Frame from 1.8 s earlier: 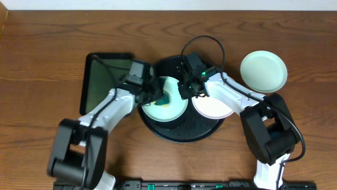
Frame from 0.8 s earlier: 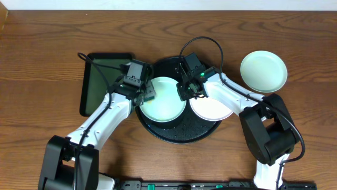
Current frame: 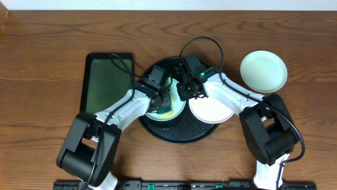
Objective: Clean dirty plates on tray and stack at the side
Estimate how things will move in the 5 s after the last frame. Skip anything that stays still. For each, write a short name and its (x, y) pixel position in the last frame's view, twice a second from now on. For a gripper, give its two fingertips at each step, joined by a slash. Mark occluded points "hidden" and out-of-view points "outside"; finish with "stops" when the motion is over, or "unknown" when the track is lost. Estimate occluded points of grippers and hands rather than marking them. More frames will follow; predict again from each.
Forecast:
light green plate: (163, 99) (162, 98) (162, 99) (162, 99) (164, 96) (171, 84) (174, 66) (176, 73) (187, 76) (204, 63) (219, 53)
green and yellow sponge: (165, 105) hidden (166, 100) (162, 99) hidden hidden (108, 92) stops
robot's left gripper: (164, 99)/(166, 99) (142, 93)/(143, 93) (170, 95)/(171, 94) (164, 95)/(165, 95) (138, 87)/(139, 87) (111, 76)/(112, 75) (102, 80)/(104, 79) stops
robot's right gripper: (184, 93)/(184, 93) (184, 93)/(184, 93) (184, 93)/(184, 93) (184, 93)/(184, 93) (184, 93)/(184, 93) (186, 73)/(186, 73) (177, 45)/(177, 45) (179, 52)/(179, 52) (215, 43)/(215, 43) (283, 53)/(283, 53) (254, 44)/(268, 46)

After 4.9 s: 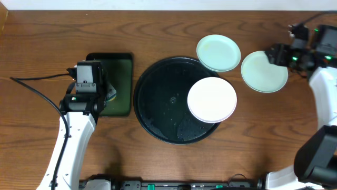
light green plate: (219, 53) (219, 53) (219, 53) (216, 49) (201, 58) (185, 66) (176, 70) (174, 70) (172, 71) (177, 55) (181, 59)
robot's right gripper: (264, 49)/(278, 51) (225, 53)/(242, 54) (231, 43)/(246, 43) (235, 47)/(235, 47) (231, 29)/(231, 29) (212, 26)/(212, 26) (198, 43)/(210, 36) (190, 71)/(198, 67) (191, 65)/(191, 65) (194, 39)/(194, 39) (182, 42)/(182, 42)

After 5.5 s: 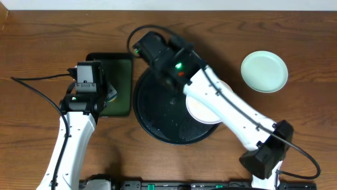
light green plate: hidden (225, 51) (264, 63) (266, 69) stops
pinkish white plate: (210, 101) (210, 101) (210, 101) (210, 101) (210, 101) (210, 101) (210, 101) (204, 101) (190, 99) (177, 97) (176, 99)
green and yellow sponge: (108, 93) (108, 93) (108, 93) (108, 93) (108, 93) (108, 93) (108, 93) (108, 93) (109, 88) (111, 84) (117, 84)
robot's left gripper: (104, 82)/(105, 81) (104, 82)/(105, 82) (104, 82)/(105, 81) (104, 82)/(105, 81) (104, 82)/(105, 81) (104, 82)/(105, 81) (104, 82)/(105, 81) (104, 82)/(105, 81) (104, 81)/(105, 80) (107, 72)/(108, 71) (115, 76)/(116, 76)
robot's right gripper: (184, 47)/(184, 47) (249, 38)/(249, 38) (301, 62)/(301, 62) (278, 67)/(290, 70) (239, 70)/(265, 73) (234, 85)/(253, 89) (226, 94)/(240, 97) (225, 103)/(226, 103) (217, 89)/(217, 89) (198, 98)/(198, 98) (198, 97)/(198, 97)

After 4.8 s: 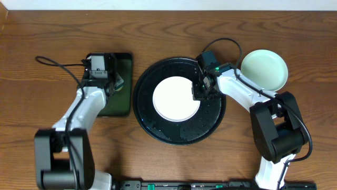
green and yellow sponge: (115, 83) (117, 85) (115, 86) (115, 86) (115, 85) (113, 86) (113, 85) (113, 85) (111, 83) (108, 79) (106, 75)
robot's left gripper: (112, 73)/(113, 73) (114, 77)/(115, 76) (110, 73)/(111, 72) (111, 80)/(113, 78) (110, 78)/(113, 75) (105, 77)/(112, 72) (102, 79)/(113, 71) (108, 76)/(109, 75) (103, 81)/(113, 72) (109, 79)/(110, 79) (102, 63)/(104, 62)

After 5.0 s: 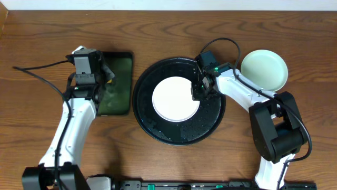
green and yellow sponge: (105, 75) (127, 81) (149, 88) (165, 94) (171, 99) (177, 104) (178, 106) (178, 106) (176, 106) hidden (172, 89)
robot's left gripper: (102, 63)/(104, 62) (113, 84)/(115, 83) (142, 73)/(143, 72) (173, 97)/(175, 97) (177, 100)/(189, 98) (174, 98)/(185, 97) (179, 102)/(190, 100) (179, 104)/(186, 103) (179, 102)/(180, 102) (153, 89)/(154, 89) (169, 82)/(171, 81)

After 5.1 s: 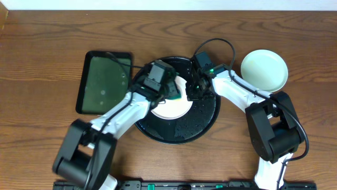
pinkish white plate: (170, 97) (170, 97) (170, 97) (170, 97) (170, 97) (174, 89) (178, 75) (181, 54) (189, 54) (223, 60) (265, 61)
green and yellow sponge: (172, 89) hidden hidden (170, 101) (160, 98) hidden hidden (105, 88) stops
robot's left gripper: (176, 84)/(177, 83) (166, 90)/(167, 89) (149, 85)/(150, 84) (175, 97)/(176, 97) (152, 94)/(153, 94) (131, 78)/(133, 77) (100, 77)/(102, 76) stops
robot's right gripper: (191, 98)/(191, 98) (192, 98)/(192, 98) (192, 98)/(192, 98) (191, 98)/(191, 98) (191, 98)/(191, 98) (191, 97)/(191, 97) (197, 60)/(197, 60) (187, 39)/(187, 39) (185, 61)/(185, 61) (243, 48)/(243, 48) (311, 66)/(311, 66)

